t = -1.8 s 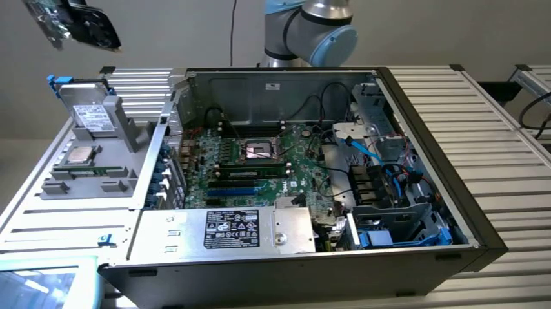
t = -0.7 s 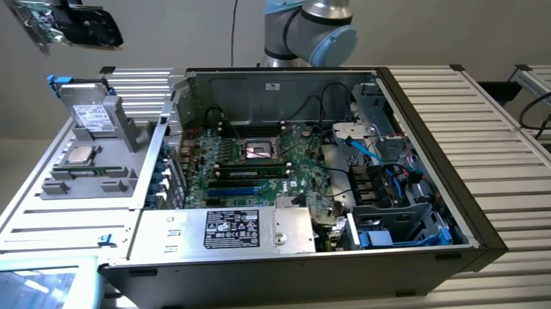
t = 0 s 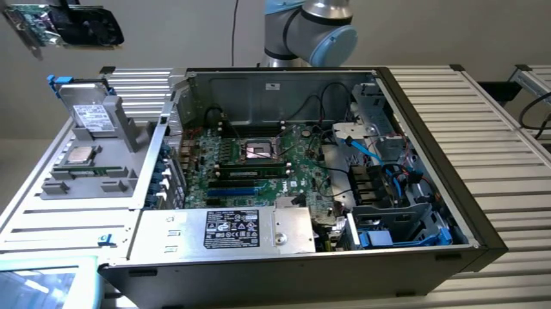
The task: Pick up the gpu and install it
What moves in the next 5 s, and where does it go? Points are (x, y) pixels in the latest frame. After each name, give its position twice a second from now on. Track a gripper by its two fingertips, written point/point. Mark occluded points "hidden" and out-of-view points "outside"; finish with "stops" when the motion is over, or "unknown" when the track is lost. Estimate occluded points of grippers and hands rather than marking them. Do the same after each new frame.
graphics card with black cooler: (65, 26) (64, 26) (63, 27) (62, 27) (63, 27) (65, 27) (67, 27) (75, 28) (82, 28) (86, 28) (87, 29)
gripper: (74, 13)/(66, 19) (72, 14)/(65, 20) (70, 15)/(64, 21) (69, 15)/(64, 21) (69, 15)/(64, 21) (70, 15)/(64, 21) (74, 15)/(69, 21) (84, 15)/(79, 22) (91, 16)/(87, 22) (95, 15)/(91, 22) (97, 16)/(92, 22)

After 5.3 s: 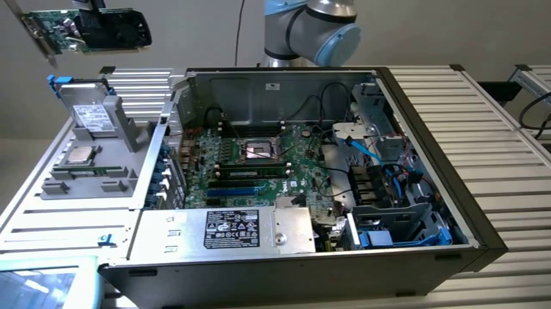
graphics card with black cooler: (88, 30) (87, 33) (88, 34) (94, 35) (104, 36) (116, 36) (126, 36) (141, 36) (157, 37) (174, 37) (191, 37)
gripper: (98, 17)/(93, 23) (98, 20)/(93, 26) (98, 20)/(93, 26) (104, 22)/(99, 27) (115, 23)/(110, 28) (128, 23)/(124, 28) (137, 23)/(133, 28) (151, 23)/(148, 28) (167, 24)/(165, 29) (184, 24)/(182, 29) (200, 24)/(199, 29)

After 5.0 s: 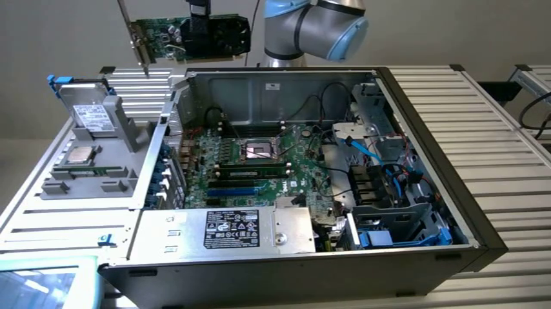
graphics card with black cooler: (191, 37) (205, 38) (214, 38) (214, 38) (214, 38) (214, 40) (214, 51) (213, 62) (214, 70) (217, 78) (219, 85)
gripper: (200, 24)/(199, 29) (215, 25)/(214, 30) (224, 25)/(224, 30) (224, 25)/(224, 30) (224, 25)/(224, 30) (224, 25)/(223, 30) (223, 34)/(222, 40) (223, 46)/(222, 53) (224, 58)/(223, 65) (227, 66)/(226, 73) (229, 72)/(228, 79)

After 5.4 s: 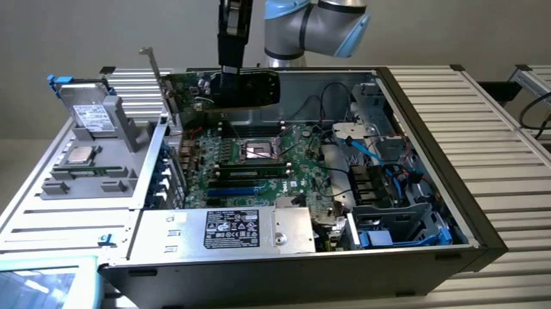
graphics card with black cooler: (221, 91) (224, 97) (226, 104) (227, 114) (229, 122) (233, 127) (237, 133) (240, 138) (242, 143) (239, 147) (233, 150)
gripper: (231, 77)/(229, 84) (232, 83)/(231, 90) (233, 91)/(232, 98) (234, 101)/(233, 109) (236, 109)/(235, 118) (242, 116)/(240, 124) (249, 121)/(248, 129) (250, 126)/(249, 134) (250, 131)/(250, 139) (248, 135)/(249, 144) (242, 138)/(242, 147)

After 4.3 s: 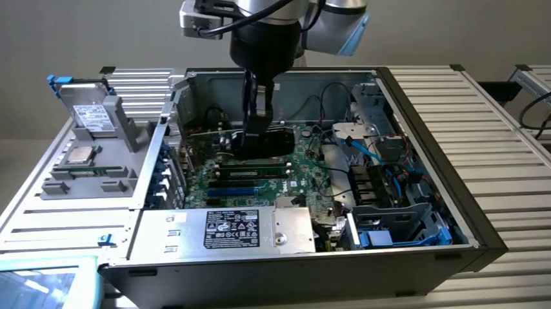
graphics card with black cooler: (242, 146) (236, 149) (231, 151) (228, 151) (233, 154) (234, 155) (233, 156) (233, 158) (232, 160) (233, 163) (232, 165)
gripper: (249, 134)/(250, 142) (245, 137)/(245, 146) (238, 139)/(238, 147) (238, 140)/(238, 148) (242, 142)/(242, 150) (242, 144)/(242, 152) (242, 144)/(242, 153) (242, 147)/(242, 155) (242, 149)/(242, 157) (243, 152)/(244, 160) (243, 154)/(244, 163)

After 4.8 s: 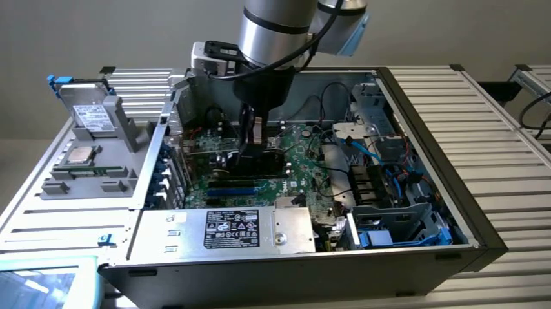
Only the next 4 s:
graphics card with black cooler: (233, 165) (230, 166) (228, 168) (227, 169) (225, 170) (225, 171) stops
gripper: (243, 153)/(244, 162) (240, 156)/(240, 164) (238, 156)/(238, 164) (238, 157)/(238, 165) (236, 160)/(236, 168) (235, 161)/(235, 169) stops

